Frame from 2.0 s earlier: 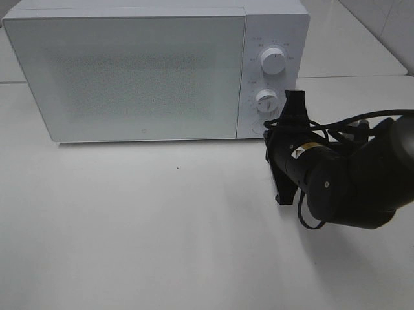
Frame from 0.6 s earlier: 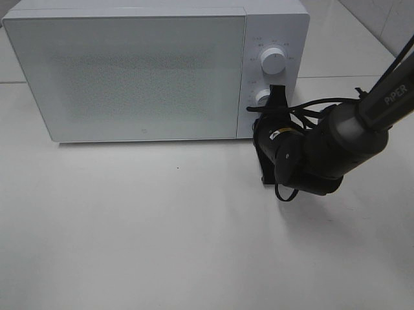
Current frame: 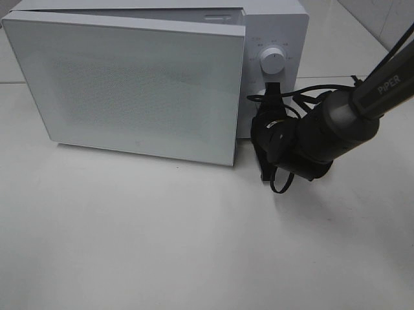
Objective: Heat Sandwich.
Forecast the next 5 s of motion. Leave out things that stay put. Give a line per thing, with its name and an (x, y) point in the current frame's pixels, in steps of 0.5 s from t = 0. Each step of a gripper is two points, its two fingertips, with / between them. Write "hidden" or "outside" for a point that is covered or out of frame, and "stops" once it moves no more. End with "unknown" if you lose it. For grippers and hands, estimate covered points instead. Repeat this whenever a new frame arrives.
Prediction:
white microwave door: (132, 89) (105, 129) (74, 149) (71, 151) stops
black robot gripper: (261, 123)/(260, 128) (261, 123)/(260, 128) (261, 123)/(260, 128) (261, 123)/(261, 129) (260, 127)/(261, 132) (256, 129)/(257, 134) (247, 132)/(245, 136) (253, 135)/(249, 139) (284, 143)/(274, 151) (304, 151)/(288, 166) (325, 159)/(301, 181)

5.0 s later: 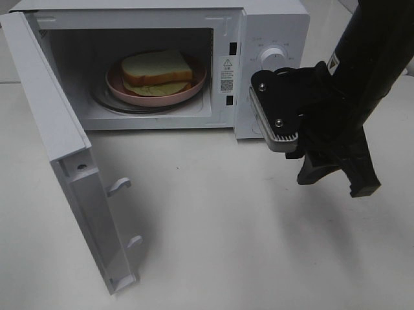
black robot gripper: (325, 159)/(301, 181) (319, 156)/(294, 178) (312, 154)/(288, 174) (301, 149)/(277, 169) (271, 136)/(249, 154) (240, 123)/(221, 140) (210, 118)/(193, 133) (184, 114)/(171, 131) (168, 106)/(159, 125) (162, 101)/(156, 120) (159, 98)/(155, 117)

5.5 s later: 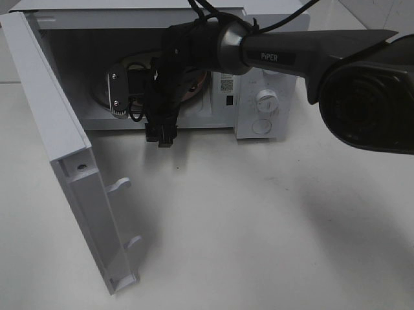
pink plate: (156, 81) (156, 82) (156, 84) (157, 87) (158, 92) (154, 99) (170, 113) (203, 130) (237, 139) (268, 154) (308, 155)
sandwich: (157, 73) (157, 75) (157, 76) (158, 80) (158, 85) (153, 92) (168, 106) (200, 122) (235, 130) (267, 145) (308, 145)
black robot gripper: (157, 96)/(154, 114) (159, 98)/(157, 113) (161, 101)/(159, 111) (165, 105)/(164, 112) (172, 112)/(171, 119) (181, 120)/(180, 127) (203, 136)/(201, 142) (241, 153)/(239, 160) (280, 166)/(278, 173) (320, 183)/(318, 191) (357, 184)/(355, 193)

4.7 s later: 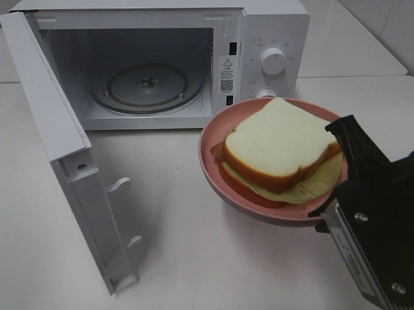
pink plate: (279, 161) (327, 151) (375, 140) (399, 136) (413, 135) (413, 139) (413, 147) (413, 158) (413, 169) (413, 179) (413, 185)
sandwich: (279, 152) (327, 141) (375, 131) (399, 127) (413, 126) hidden hidden hidden hidden hidden hidden
black robot gripper: (335, 189)/(332, 198) (371, 181)/(370, 190) (407, 172)/(407, 181) outside outside (413, 170)/(413, 178) (413, 165)/(412, 173) (406, 171)/(404, 179) (400, 176)/(395, 184) (391, 183)/(385, 190) (385, 189)/(379, 196)

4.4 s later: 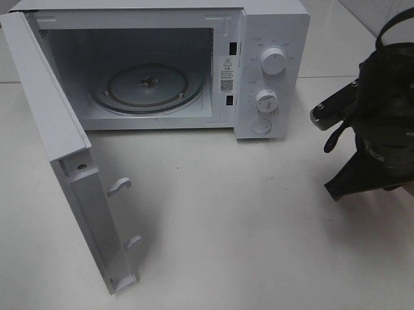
pink plate: (413, 178) (413, 184) (413, 189) (413, 194) stops
black robot gripper: (392, 182)/(386, 189) (386, 188)/(380, 195) (380, 193)/(374, 201) (377, 197)/(369, 205) (379, 197)/(364, 209) (383, 193)/(353, 209) (387, 185)/(345, 206) (391, 169)/(353, 195) (406, 155)/(387, 181) outside outside

